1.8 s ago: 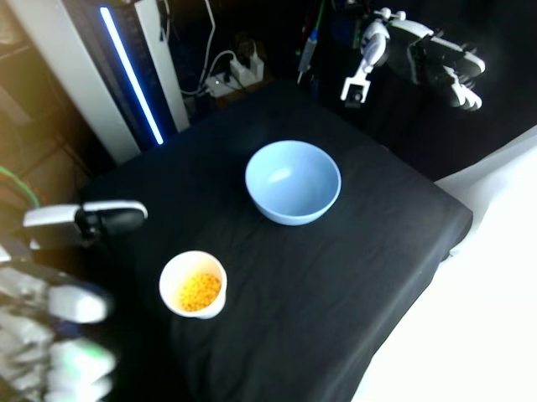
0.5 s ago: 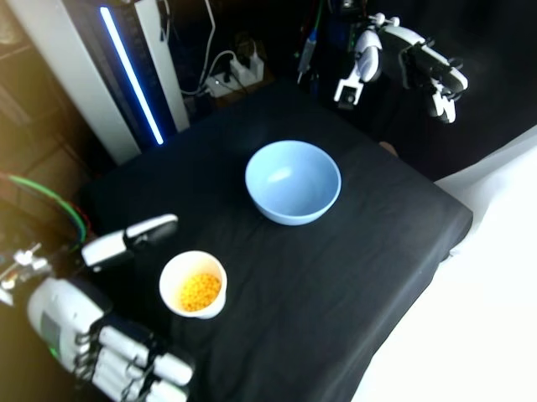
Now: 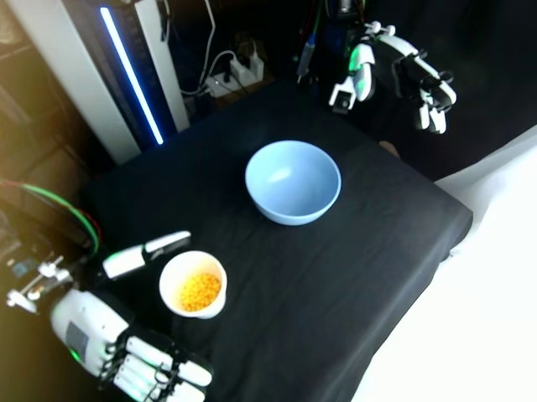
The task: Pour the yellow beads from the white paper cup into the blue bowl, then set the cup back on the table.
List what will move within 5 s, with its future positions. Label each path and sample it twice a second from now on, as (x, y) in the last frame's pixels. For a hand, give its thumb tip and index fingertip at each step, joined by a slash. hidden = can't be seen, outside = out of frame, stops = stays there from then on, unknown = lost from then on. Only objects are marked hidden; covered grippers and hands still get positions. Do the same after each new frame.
white paper cup: (194, 286) (194, 286) (194, 286) (193, 285) (191, 281) (191, 279) (204, 274) (224, 264) (249, 245) (274, 221) (284, 209)
left robot hand: (189, 237)/(210, 376) (198, 245)/(222, 377) (206, 245)/(235, 352) (213, 247)/(241, 323) (211, 248)/(233, 300) (204, 249)/(235, 299) (210, 248)/(248, 294) (226, 244)/(266, 283) (246, 232)/(289, 261) (266, 215)/(313, 234) (274, 206)/(324, 220)
right robot hand: (362, 99)/(450, 104) (357, 109)/(441, 115) (356, 111)/(438, 116) (355, 113)/(436, 117) (355, 113)/(437, 117) (353, 113)/(435, 117) (352, 114)/(434, 119) (351, 115)/(433, 120) (351, 116)/(432, 121) (351, 116)/(430, 122) (350, 116)/(428, 123)

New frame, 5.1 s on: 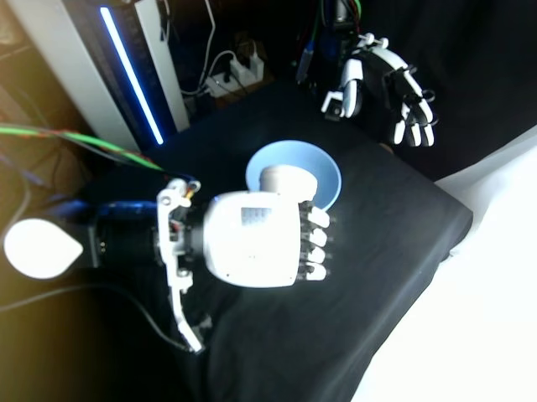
white paper cup: (284, 209) (291, 199) (296, 186) (297, 185) (288, 194) (271, 209) (253, 224) (210, 261) (180, 288) (170, 301) (159, 313)
left robot hand: (274, 206)/(323, 221) (279, 195)/(334, 210) (283, 183)/(339, 195) (284, 181)/(340, 193) (275, 189)/(332, 204) (260, 202)/(320, 224) (245, 214)/(308, 243) (215, 239)/(263, 277) (200, 258)/(232, 304) (206, 269)/(221, 320) (212, 280)/(211, 336)

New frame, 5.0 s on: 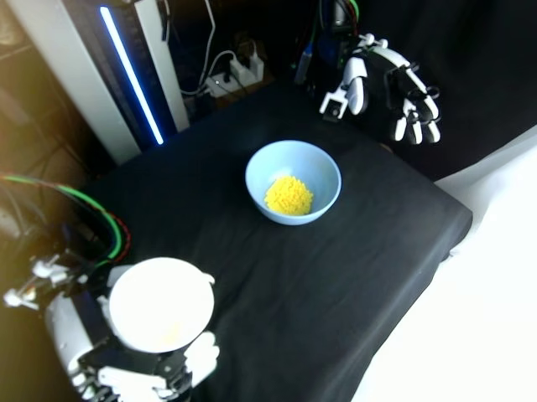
white paper cup: (159, 313) (167, 326) (175, 338) (185, 346) (183, 349) (181, 349) (183, 358) (190, 367) (197, 375) (205, 383) (226, 374)
left robot hand: (212, 280)/(211, 336) (214, 292)/(218, 352) (216, 304)/(226, 368) (220, 311)/(230, 369) (216, 315)/(223, 366) (216, 316)/(224, 369) (215, 308)/(218, 395) (220, 304)/(223, 400) (226, 300)/(231, 400) (232, 296)/(239, 400) (261, 253)/(298, 385)
right robot hand: (357, 112)/(434, 118) (355, 113)/(433, 119) (353, 114)/(431, 120) (347, 118)/(425, 127) stops

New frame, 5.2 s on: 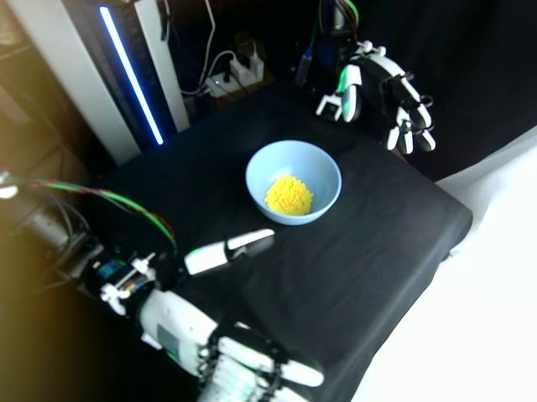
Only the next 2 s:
left robot hand: (273, 235)/(321, 378) (285, 146)/(435, 275) outside outside outside

